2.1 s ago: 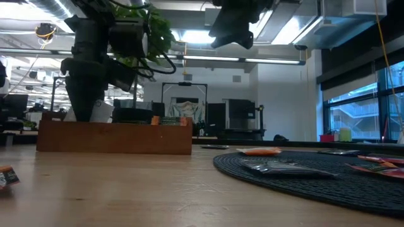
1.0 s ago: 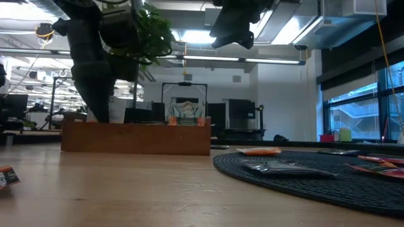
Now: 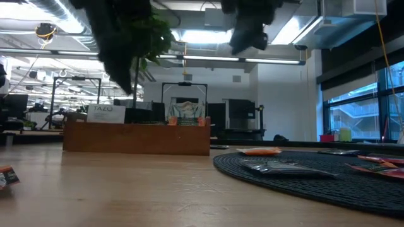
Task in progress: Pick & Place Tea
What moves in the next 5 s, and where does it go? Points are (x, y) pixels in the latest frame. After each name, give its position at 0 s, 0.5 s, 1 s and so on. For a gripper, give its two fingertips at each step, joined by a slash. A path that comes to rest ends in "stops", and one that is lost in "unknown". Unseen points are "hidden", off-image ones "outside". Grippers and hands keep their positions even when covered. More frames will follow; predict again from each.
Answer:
white and orange Tazo tea packet: (259, 151) (259, 151) (259, 151) (259, 151) (259, 151) (259, 151) (259, 151) (252, 152) (244, 152) (237, 152) (232, 152)
dark foil tea packet: (285, 168) (285, 168) (285, 168) (285, 168) (285, 168) (285, 168) (285, 168) (285, 170) (284, 172) (282, 173) (276, 172)
round black woven placemat: (328, 176) (328, 176) (328, 176) (328, 176) (328, 176) (328, 176) (328, 176) (326, 177) (322, 179) (318, 180) (315, 179)
robot's left gripper: (129, 100)/(130, 99) (168, 49)/(170, 41) (191, 49)/(192, 41) (197, 52)/(199, 42) (198, 51)/(200, 42) (198, 52)/(200, 43) (198, 53)/(201, 45) (198, 53)/(201, 45) (198, 53)/(201, 45) (189, 78)/(191, 71) (190, 96)/(193, 89)
robot's right gripper: (230, 45)/(232, 54) (259, 91)/(263, 97) (266, 139)/(273, 145) (262, 141)/(270, 148) (266, 145)/(274, 151) (263, 145)/(271, 151) (264, 146)/(272, 152) (260, 150)/(268, 157) (254, 144)/(262, 153) (245, 148)/(253, 157) (245, 154)/(246, 155)

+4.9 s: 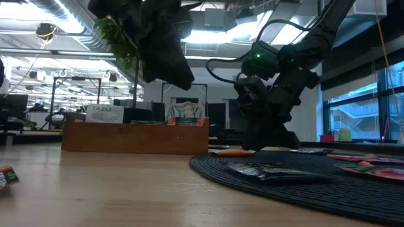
white and orange Tazo tea packet: (232, 152) (232, 152) (231, 152) (230, 152) (228, 152) (227, 151) (233, 152) (238, 151) (237, 151) (232, 135) (208, 86)
dark foil tea packet: (276, 172) (276, 172) (276, 172) (276, 172) (275, 172) (275, 172) (289, 173) (305, 174) (308, 175) (301, 174) (300, 174)
round black woven placemat: (315, 179) (315, 179) (315, 179) (314, 179) (314, 179) (314, 179) (318, 179) (324, 179) (325, 178) (322, 178) (321, 178)
robot's left gripper: (190, 94)/(193, 88) (192, 94)/(195, 88) (214, 123)/(219, 121) (221, 148)/(227, 149) (210, 155)/(216, 158) (211, 154)/(217, 156) (216, 157)/(222, 160) (220, 166)/(226, 170) (221, 166)/(227, 170) (217, 109)/(223, 108) (168, 47)/(172, 40)
robot's right gripper: (244, 152)/(248, 156) (244, 152)/(245, 152) (245, 151)/(245, 151) (246, 150)/(247, 151) (241, 145)/(246, 152) (236, 138)/(246, 153) (234, 141)/(243, 153) (236, 140)/(245, 152) (238, 144)/(242, 149) (238, 135)/(238, 136) (220, 51)/(220, 51)

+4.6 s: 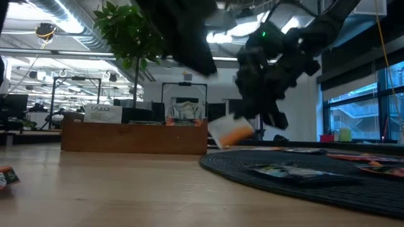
white and orange Tazo tea packet: (230, 131) (203, 75) (177, 42) (162, 38) (157, 26) (143, 48) (116, 84) (108, 99) (109, 102) (106, 114) (104, 122)
robot's left gripper: (211, 84)/(216, 83) (162, 46)/(165, 38) (159, 34)/(160, 25) (153, 25)/(151, 12) (152, 21)/(151, 15) (144, 28)/(144, 28) (115, 78)/(115, 78) (110, 89)/(110, 89) (109, 95)/(109, 95) (107, 106)/(107, 106) (106, 106)/(107, 106)
robot's right gripper: (234, 121)/(235, 122) (216, 44)/(216, 44) (186, 37)/(186, 38) (169, 23)/(169, 23) (168, 20)/(168, 20) (170, 13)/(169, 17) (188, 38)/(188, 53) (187, 44)/(187, 57) (187, 44)/(188, 58) stops

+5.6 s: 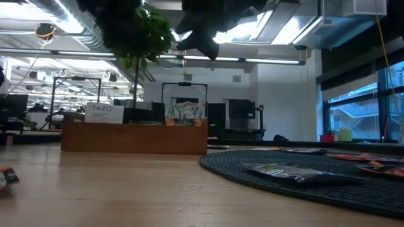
red tea packet: (5, 177) (5, 177) (5, 177) (5, 177) (5, 177) (5, 177) (5, 177) (7, 179) (29, 180) (55, 175) (60, 175)
robot's left gripper: (147, 56)/(149, 52) (166, 33)/(166, 29) (168, 27)/(169, 23) (163, 9)/(163, 3) (118, 4)/outside (7, 39)/outside outside outside (18, 196)/(5, 199) (6, 206)/outside (64, 186)/(58, 188)
robot's right gripper: (177, 32)/(178, 48) (161, 11)/(163, 29) (161, 9)/(163, 28) outside/(163, 21) outside/(156, 9) outside/(153, 7) (118, 21)/(125, 56) (63, 63)/(92, 113) (53, 103)/(93, 149) (62, 112)/(98, 150) (86, 149)/(126, 181)

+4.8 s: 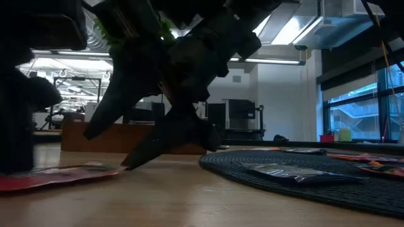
red tea packet: (50, 177) (75, 172) (93, 153) (130, 102) (180, 73) (188, 96) (192, 108) (190, 124) (188, 132) stops
robot's left gripper: (29, 197)/(17, 200) (76, 184)/(71, 185) (67, 183)/(61, 184) (99, 51)/(98, 42) (115, 37)/(115, 30) (133, 48)/(134, 44) (136, 50)/(137, 46) (136, 50)/(137, 46) (142, 44)/(144, 39) (188, 29)/(189, 19) (242, 46)/(243, 33)
robot's right gripper: (89, 146)/(127, 177) (95, 157)/(134, 187) (118, 173)/(125, 178) (153, 74)/(153, 75) (192, 66)/(192, 66) (200, 91)/(200, 91) (201, 102)/(201, 102) (202, 102)/(202, 103) (216, 89)/(215, 93) (242, 86)/(238, 94) (267, 80)/(260, 91)

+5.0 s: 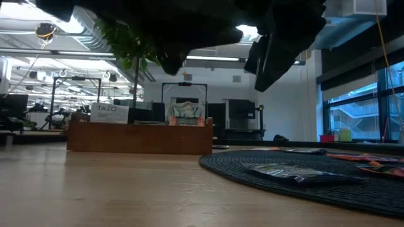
dark foil tea packet: (300, 174) (300, 174) (300, 174) (299, 173) (297, 170) (293, 165) (292, 164) (291, 164) (283, 150) (246, 89) (189, 27)
robot's left gripper: (242, 46)/(243, 33) (321, 64)/(333, 50) (293, 169)/(304, 170) (274, 185)/(284, 186) (268, 190)/(277, 192) (270, 190)/(279, 192) (270, 191)/(280, 192) (270, 192)/(279, 193) (276, 188)/(285, 189) (212, 67)/(215, 60) outside
robot's right gripper: (267, 80)/(260, 91) (289, 70)/(279, 92) (294, 71)/(271, 98) (289, 143)/(271, 155) (296, 144)/(285, 165) (305, 147)/(296, 175) (295, 155)/(291, 172) (284, 151)/(282, 161) (284, 151)/(284, 152) (244, 66)/(244, 66) outside

